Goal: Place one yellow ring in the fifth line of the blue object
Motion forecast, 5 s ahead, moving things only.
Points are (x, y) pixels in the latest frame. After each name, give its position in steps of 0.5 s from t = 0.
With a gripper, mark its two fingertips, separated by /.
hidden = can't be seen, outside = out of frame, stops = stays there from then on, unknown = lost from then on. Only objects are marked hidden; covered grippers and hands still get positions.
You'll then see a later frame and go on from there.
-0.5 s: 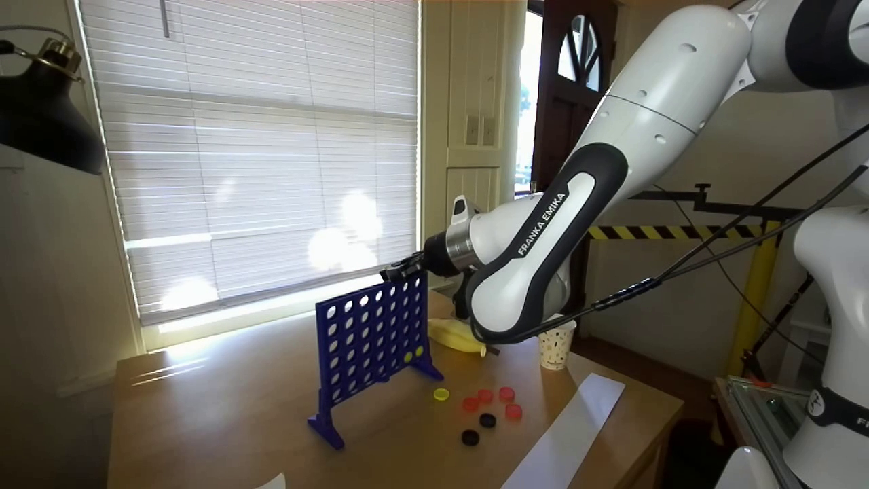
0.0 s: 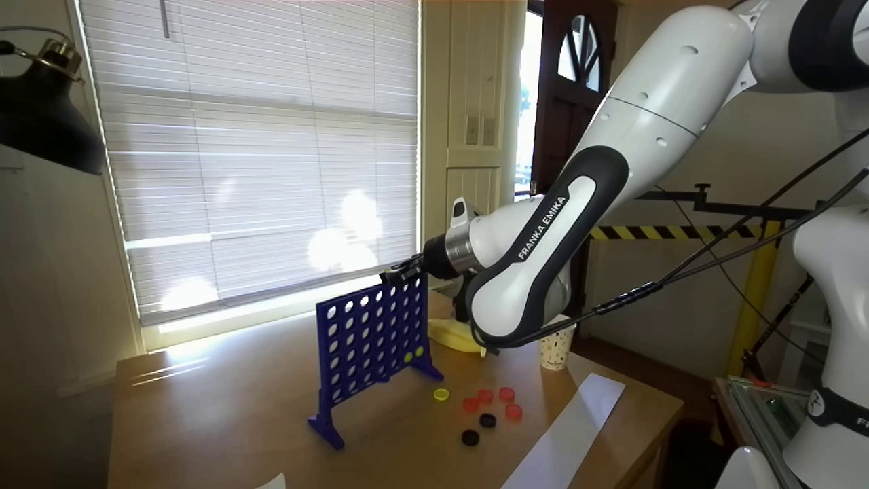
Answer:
yellow ring: hidden hidden hidden hidden hidden hidden (399, 304) (400, 336) (401, 367) stops
gripper: (392, 271)/(382, 278) (393, 271)/(383, 278) (393, 271)/(383, 278) (396, 271)/(385, 278) (398, 271)/(387, 277) (399, 271)/(388, 277) (405, 270)/(388, 278) (417, 266)/(387, 281) (414, 261)/(384, 276) (423, 254)/(391, 266) (447, 278)/(414, 288)

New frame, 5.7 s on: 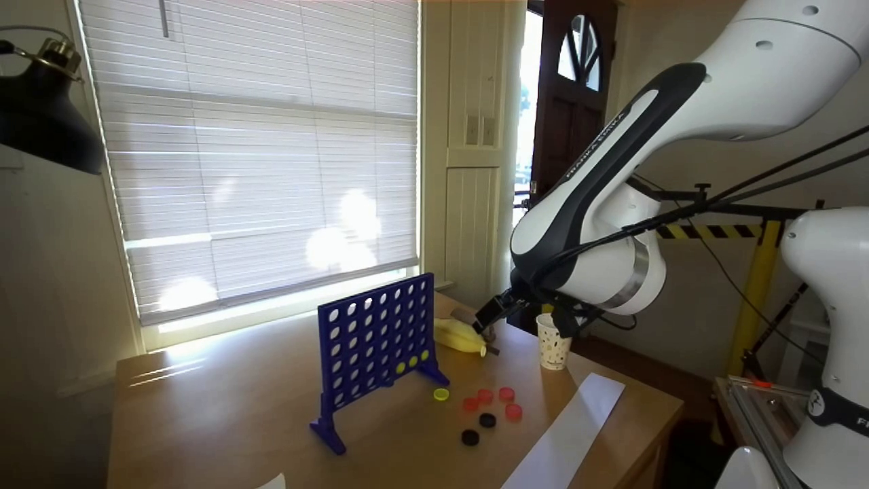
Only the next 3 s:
gripper: (504, 313)/(477, 328) (506, 316)/(488, 337) (503, 331)/(489, 351) (492, 331)/(480, 349) (470, 308)/(454, 324) stops

